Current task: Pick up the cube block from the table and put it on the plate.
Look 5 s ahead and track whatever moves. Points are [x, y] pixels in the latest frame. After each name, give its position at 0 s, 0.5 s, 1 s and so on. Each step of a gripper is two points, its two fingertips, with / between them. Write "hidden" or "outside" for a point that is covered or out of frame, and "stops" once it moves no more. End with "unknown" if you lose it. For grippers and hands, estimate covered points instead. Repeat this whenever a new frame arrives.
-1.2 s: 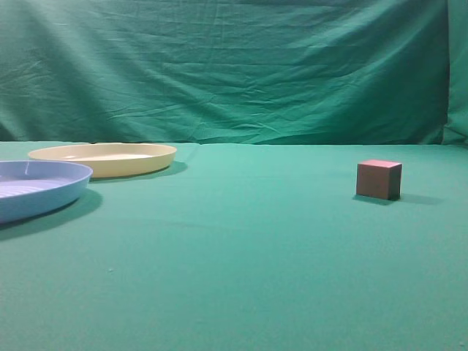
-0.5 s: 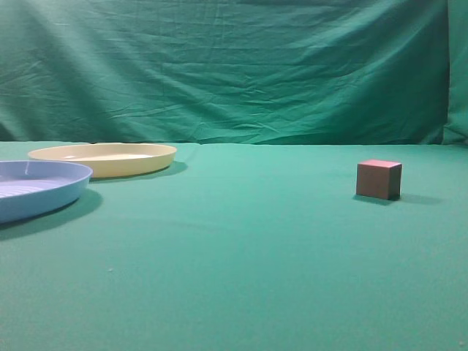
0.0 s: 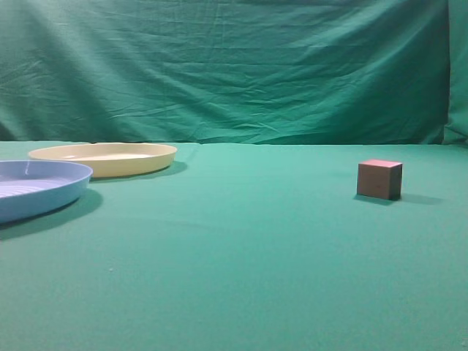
reddish-brown cube: [379, 179] [379, 179] [379, 179] [375, 175] [355, 155] [324, 140] [253, 144] [182, 148] [123, 151] stops
robot's right gripper: outside outside outside [387, 93]/[415, 89] [346, 177]/[387, 167] [294, 108]/[309, 106] [125, 97]/[141, 96] [99, 125]/[143, 120] outside outside outside

